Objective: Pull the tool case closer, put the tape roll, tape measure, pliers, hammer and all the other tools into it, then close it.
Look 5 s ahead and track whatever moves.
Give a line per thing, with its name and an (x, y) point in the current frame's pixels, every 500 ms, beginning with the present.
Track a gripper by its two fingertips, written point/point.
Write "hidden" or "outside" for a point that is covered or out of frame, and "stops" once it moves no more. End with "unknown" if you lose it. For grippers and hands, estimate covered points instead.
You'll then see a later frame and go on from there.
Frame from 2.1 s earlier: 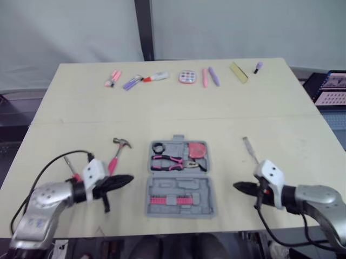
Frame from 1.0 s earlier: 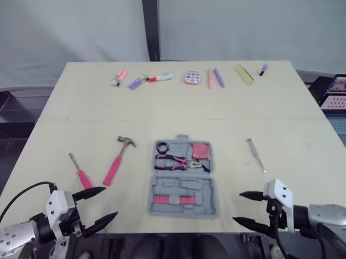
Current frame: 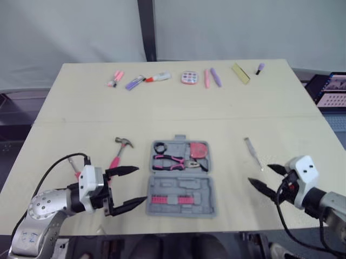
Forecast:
clear tester screwdriver: (253, 153) (253, 153) (253, 153) (252, 153) (251, 153) (237, 146) (212, 160) (191, 171) (175, 173) (167, 175) (165, 179)
pink-handled hammer: (116, 160) (116, 160) (116, 160) (116, 160) (116, 160) (114, 161) (114, 161) (109, 163) (106, 165) stops
pink-handled screwdriver: (78, 176) (78, 176) (78, 176) (78, 176) (78, 176) (77, 177) (77, 178) (72, 181) (69, 183) stops
left gripper: (139, 168)/(148, 197) (143, 163)/(152, 191) (145, 160)/(155, 186) (145, 159)/(154, 186) (144, 159)/(154, 186) (128, 163)/(138, 188) (116, 171)/(125, 196) (112, 177)/(120, 202) (112, 183)/(119, 209) stops
right gripper: (267, 165)/(248, 178) (265, 157)/(246, 167) (262, 153)/(242, 160) (257, 153)/(245, 158) (252, 153)/(248, 155) (240, 146)/(236, 149) (213, 159)/(212, 163) (191, 169)/(190, 173) (176, 171)/(175, 175) (168, 173)/(168, 177) (165, 176)/(165, 181)

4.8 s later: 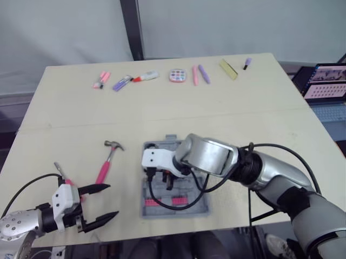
clear tester screwdriver: (164, 176) (165, 181) (167, 182) stops
left gripper: (111, 186)/(119, 211) (112, 185)/(121, 211) (113, 184)/(122, 210) (116, 181)/(125, 206) (120, 176)/(129, 201) (120, 175)/(130, 200) (120, 177)/(129, 202) stops
right gripper: (165, 174)/(165, 179) (165, 178)/(165, 184) (165, 173)/(164, 186) (165, 169)/(166, 176) (165, 175)/(165, 177) (165, 176)/(165, 178) (166, 178)/(166, 180) (166, 179)/(166, 181) stops

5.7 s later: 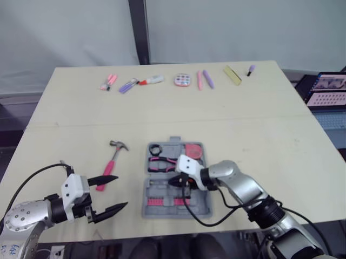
pink-handled hammer: (111, 164) (111, 164) (110, 163) (116, 160) (118, 160) stops
pink-handled screwdriver: (74, 180) (74, 180) (74, 180) (79, 175) stops
left gripper: (119, 177)/(128, 202) (119, 177)/(128, 203) (118, 179)/(128, 204) (110, 189)/(123, 214) (89, 163)/(111, 173) (86, 159)/(109, 166) (98, 155)/(119, 155) (106, 153)/(127, 153) (113, 150)/(134, 153) (117, 149)/(133, 152) (119, 148)/(130, 150)
right gripper: (168, 181)/(168, 183) (186, 182)/(185, 190) (216, 182)/(212, 200) (232, 190)/(228, 216) (234, 180)/(229, 207) (234, 182)/(227, 210) (234, 179)/(226, 206) (234, 176)/(226, 203) (234, 173)/(226, 200) stops

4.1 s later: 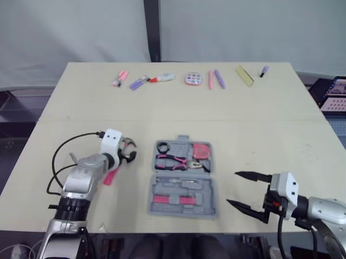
pink-handled hammer: (118, 160) (118, 160) (119, 160) (119, 164) (119, 176) (134, 181) (152, 184) (166, 186) (179, 187) (184, 189) (184, 191)
left gripper: (115, 149)/(136, 153) (117, 149)/(132, 151) (120, 148)/(129, 150) (127, 153)/(131, 155) (139, 165)/(142, 169) (156, 174)/(157, 178) (174, 182)/(175, 186) (184, 184)/(185, 188) (195, 186)/(195, 190) (199, 187)/(199, 192) (200, 189)/(200, 193)
right gripper: (234, 173)/(226, 200) (234, 173)/(226, 200) (234, 173)/(226, 200) (235, 173)/(227, 200) (237, 173)/(230, 199) (235, 175)/(229, 203) (232, 179)/(228, 207) (235, 180)/(230, 209) (237, 182)/(233, 211) stops

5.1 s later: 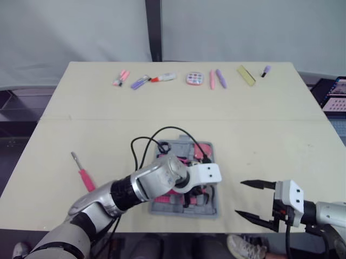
left gripper: (200, 189)/(200, 193) (193, 186)/(193, 189) (186, 182)/(186, 185) (179, 179)/(179, 181) (180, 184)/(180, 187) (184, 187)/(184, 189) (185, 187)/(185, 189) (186, 188)/(186, 190) (186, 188)/(186, 190) stops
right gripper: (240, 182)/(235, 210) (240, 181)/(234, 208) (240, 180)/(234, 207) (240, 178)/(234, 206) (244, 176)/(236, 202) (245, 177)/(237, 203) (248, 177)/(239, 203) stops

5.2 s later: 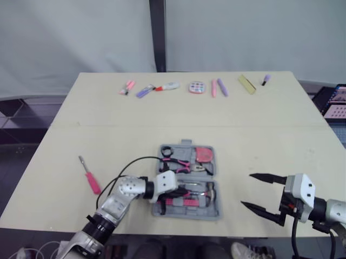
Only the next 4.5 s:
pink-handled screwdriver: (90, 176) (86, 176) (82, 175) (80, 176) (82, 175) (82, 175) (82, 175) (82, 175) (82, 175) (84, 174)
left gripper: (188, 190)/(188, 193) (175, 184)/(175, 186) (142, 179)/(146, 185) (114, 189)/(126, 203) (104, 193)/(122, 210) (83, 184)/(106, 187) (71, 179)/(96, 174) (71, 181)/(95, 174) (75, 177)/(99, 169) (81, 173)/(93, 168)
right gripper: (249, 175)/(241, 201) (246, 172)/(238, 199) (240, 171)/(232, 197) (238, 177)/(231, 202) (240, 181)/(232, 206) (241, 176)/(233, 201) (242, 174)/(235, 200) (243, 173)/(236, 199) (245, 173)/(237, 199) (246, 174)/(238, 201)

